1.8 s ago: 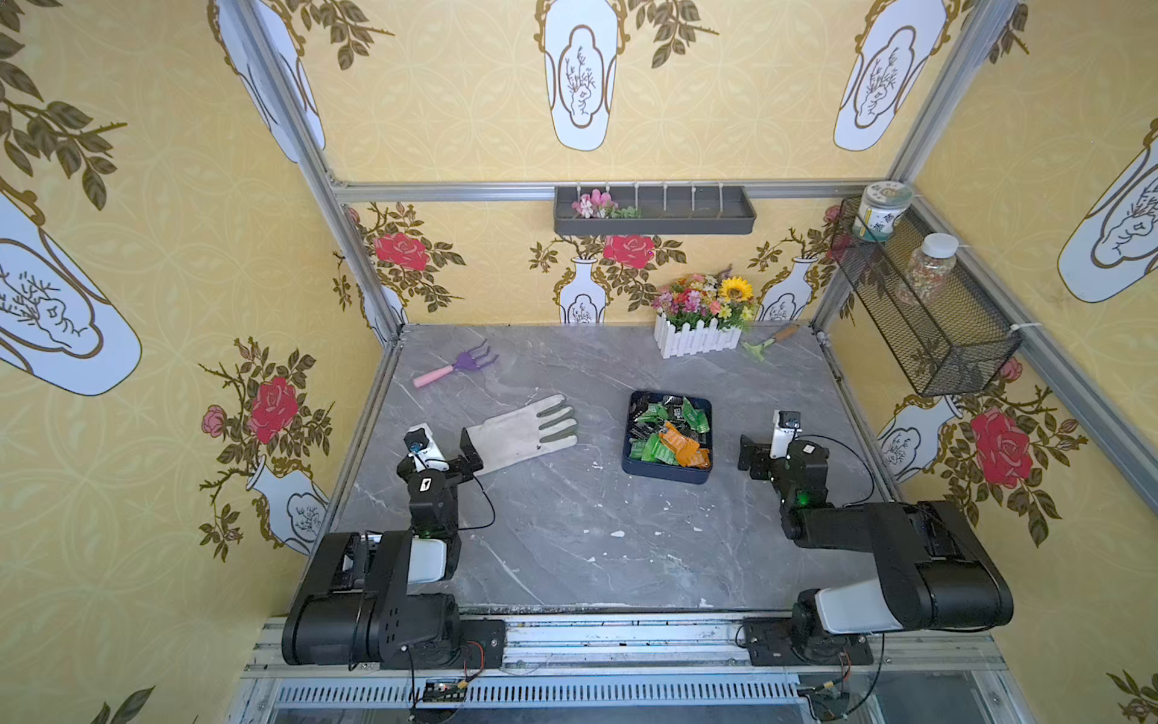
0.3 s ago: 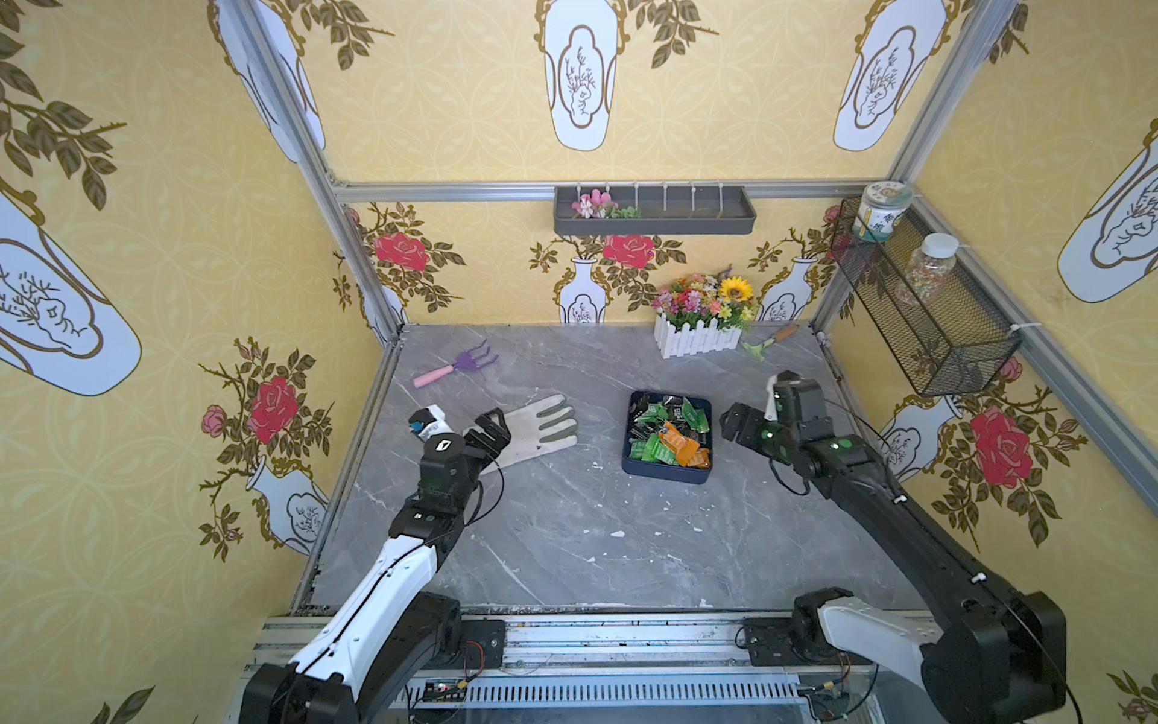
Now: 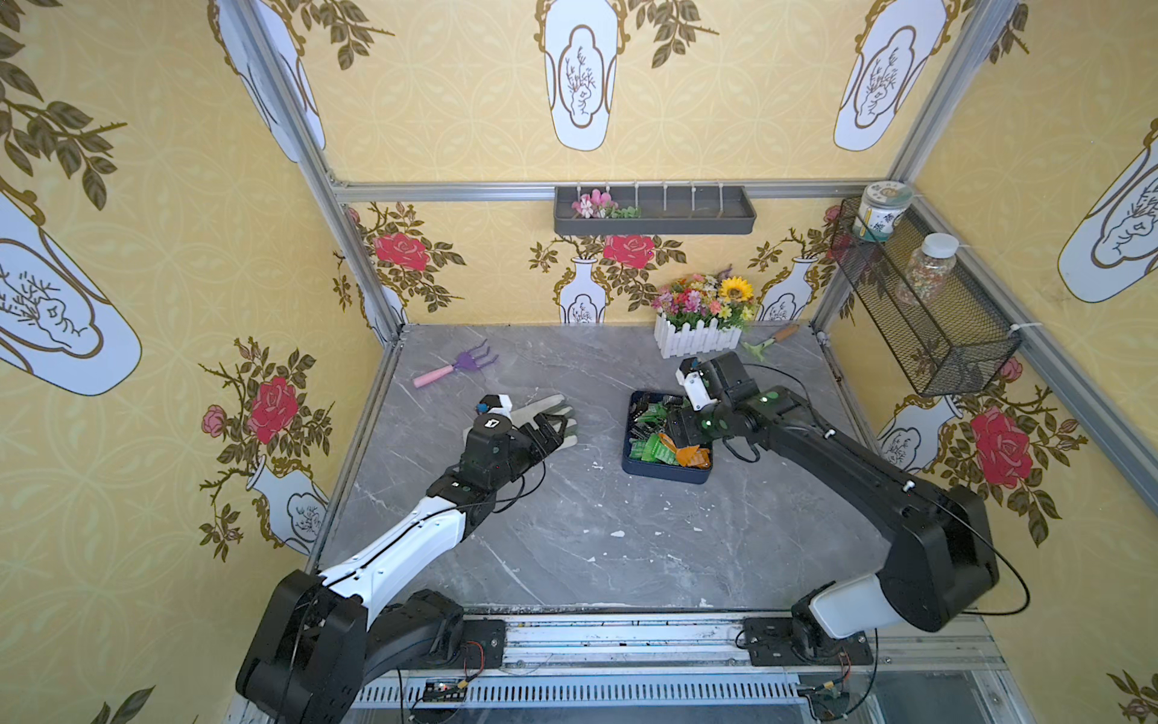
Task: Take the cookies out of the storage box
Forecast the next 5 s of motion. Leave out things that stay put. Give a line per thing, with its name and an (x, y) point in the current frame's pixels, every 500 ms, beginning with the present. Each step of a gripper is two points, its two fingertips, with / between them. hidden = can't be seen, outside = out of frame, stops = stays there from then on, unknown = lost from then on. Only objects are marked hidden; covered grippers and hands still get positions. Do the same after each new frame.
orange cookie packet: (675, 440) (675, 440) (678, 441) (685, 443) (694, 448) (684, 465) (610, 515) (578, 522) stops
left gripper: (565, 416)/(561, 440) (603, 433)/(592, 453) (612, 443)/(601, 459) (620, 441)/(610, 456) (633, 437)/(625, 453) (636, 437)/(630, 457) (559, 439)/(561, 459) (525, 449)/(530, 468) (534, 446)/(538, 466) (586, 427)/(583, 451) (613, 431)/(607, 451)
right gripper: (668, 414)/(671, 442) (659, 429)/(673, 445) (663, 438)/(673, 445) (675, 438)/(683, 443) (690, 439)/(697, 442) (682, 456)/(691, 458) (603, 506)/(613, 506) (566, 518)/(579, 518) (580, 496)/(599, 497) (657, 431)/(673, 440) (655, 413)/(666, 423)

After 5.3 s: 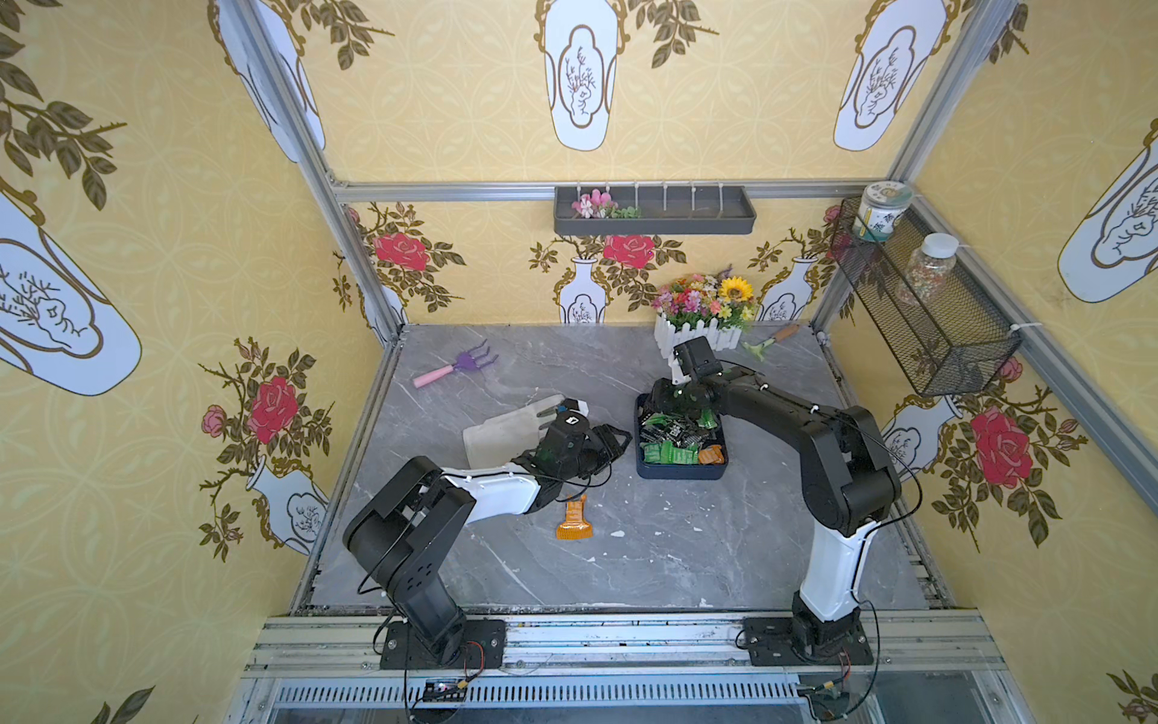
dark blue storage box: (680, 434) (680, 434) (680, 434) (680, 434) (668, 432) (657, 426) stops
black packet with cookie picture: (653, 409) (654, 406) (655, 402) (697, 407) (683, 439) (650, 491) (623, 517) (605, 522) stops
black and silver cookie packet: hidden hidden (682, 413) (682, 413) (669, 410) (656, 405) stops
green cookie packet: (660, 420) (660, 419) (660, 418) (660, 416) (650, 413) (637, 409) (634, 409) (633, 409) hidden (633, 409) (633, 409)
left gripper: (630, 433)/(622, 451) (637, 429)/(632, 447) (642, 424)/(639, 442) (650, 425)/(646, 434) (636, 423)/(633, 431) (624, 416)/(622, 427) (600, 416)/(598, 432) (565, 430)/(563, 449) stops
right gripper: (653, 402)/(662, 413) (658, 399)/(664, 408) (664, 396)/(668, 404) (707, 402)/(709, 409) (694, 432)/(697, 439) (660, 480)/(664, 485) (630, 501)/(635, 506) (607, 502)/(614, 506) (606, 506)/(613, 515) (610, 510)/(614, 528) (603, 505)/(608, 521)

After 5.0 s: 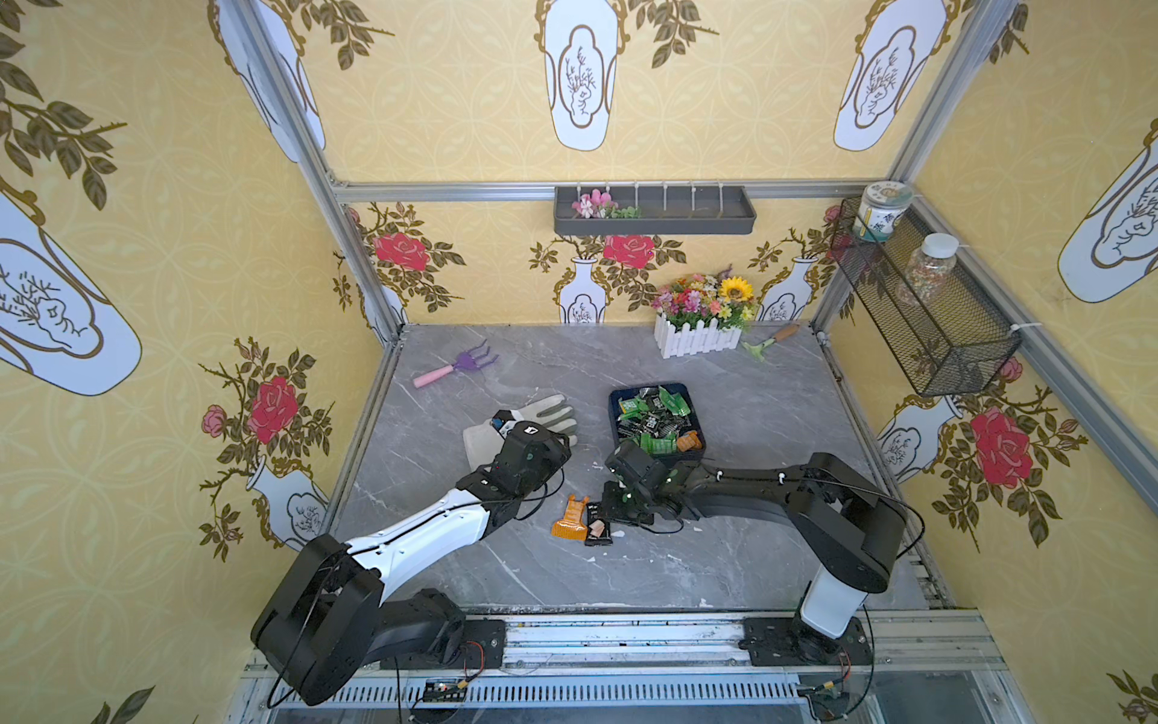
black and silver cookie packet: (660, 424) (660, 424) (660, 424) (660, 424) (660, 424) (660, 424) (663, 439) (639, 512) (624, 519) stops
left gripper: (568, 438)/(566, 456) (574, 438)/(572, 456) (595, 434)/(591, 450) (616, 430)/(609, 444) (626, 430)/(618, 443) (628, 433)/(619, 445) (626, 428)/(617, 442) (595, 433)/(592, 451) (586, 440)/(584, 458) (593, 434)/(590, 453) (621, 428)/(612, 443)
right gripper: (603, 505)/(608, 521) (597, 494)/(606, 510) (620, 462)/(632, 475) (642, 431)/(659, 440) (653, 421)/(668, 426) (657, 425)/(666, 427) (658, 439)/(669, 441) (628, 512)/(639, 512) (612, 521)/(628, 521) (615, 496)/(635, 498) (656, 443)/(671, 453)

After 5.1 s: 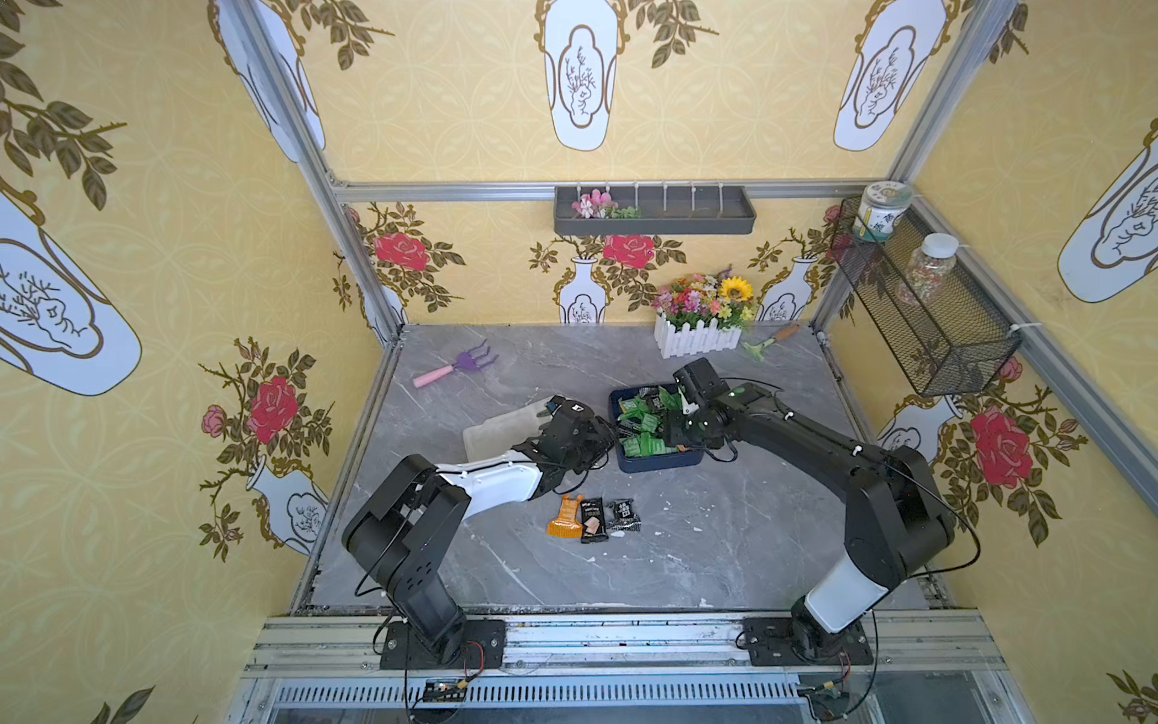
green cookie packet: (659, 445) (659, 445) (659, 445) (658, 443) (655, 449) (652, 490) (653, 507) stops
right gripper: (664, 433)/(678, 443) (657, 429)/(673, 438) (648, 442)/(664, 443) (653, 436)/(662, 438) (653, 442)/(662, 443) (648, 486)/(657, 488) (646, 501)/(657, 501) (655, 488)/(662, 498) (669, 461)/(672, 479) (655, 435)/(665, 451) (642, 428)/(657, 437)

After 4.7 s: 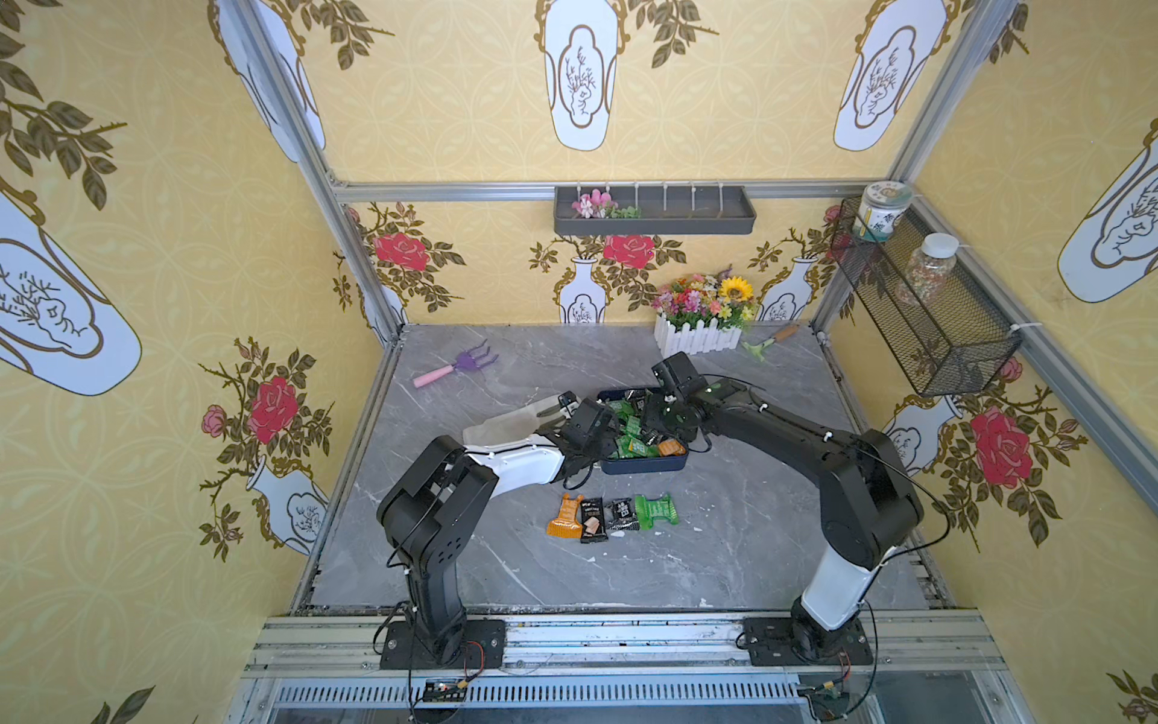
black and silver cookie packet: (648, 409) hidden (653, 429) (658, 432) (667, 438) (675, 444) (698, 486) (695, 503) stops
right gripper: (642, 425)/(657, 438) (642, 429)/(657, 436) (650, 430)/(659, 436) (661, 433)/(667, 439) (673, 437)/(677, 444) (685, 441)/(687, 450) (707, 482)/(709, 491) (705, 501)/(707, 511) (702, 498)/(705, 518) (686, 456)/(686, 477) (686, 427)/(682, 449)

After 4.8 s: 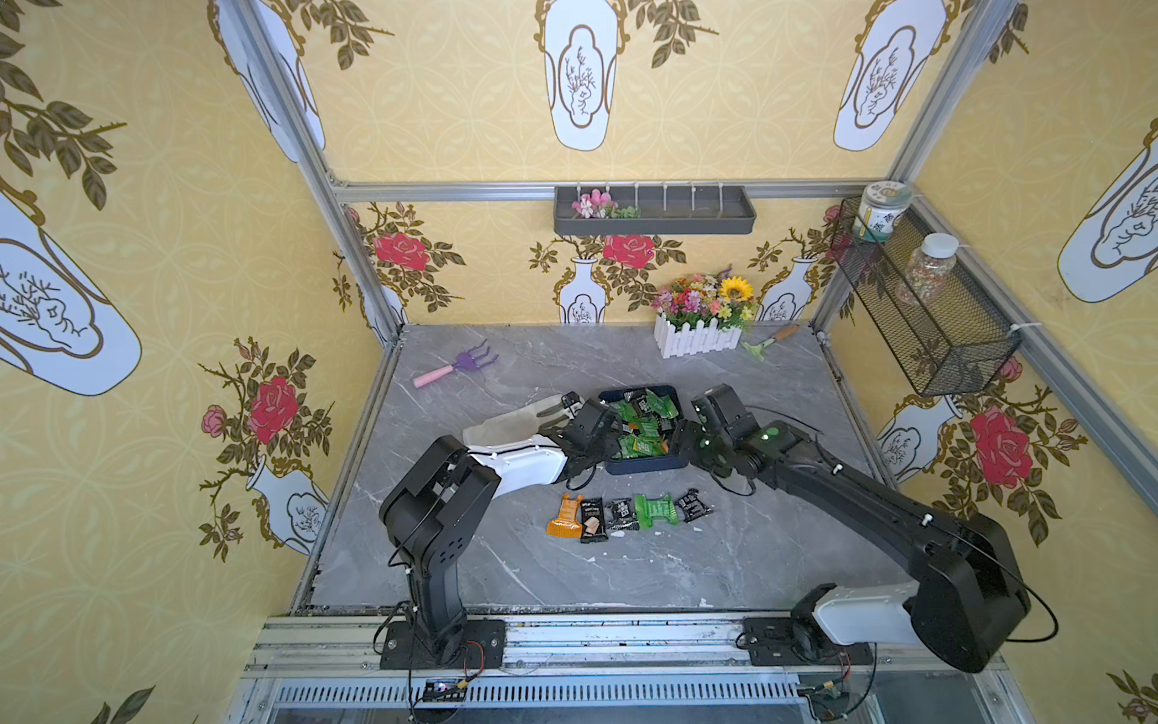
green cookie packet: (624, 411) hidden hidden hidden (644, 420) (649, 414) (635, 416) (615, 460) (599, 498) (585, 470) (589, 474)
left gripper: (617, 433)/(612, 447) (639, 421)/(630, 438) (648, 419)/(636, 436) (647, 422)/(637, 433) (646, 422)/(639, 429) (643, 414)/(640, 422) (628, 416)/(626, 424) (608, 458)/(606, 466) (592, 496)/(590, 504) (580, 471)/(578, 478) (587, 472)/(584, 481)
right gripper: (677, 431)/(675, 453) (699, 422)/(692, 443) (708, 422)/(699, 441) (704, 423)/(696, 442) (700, 420)/(692, 440) (692, 414)/(686, 432) (676, 415)/(676, 427) stops

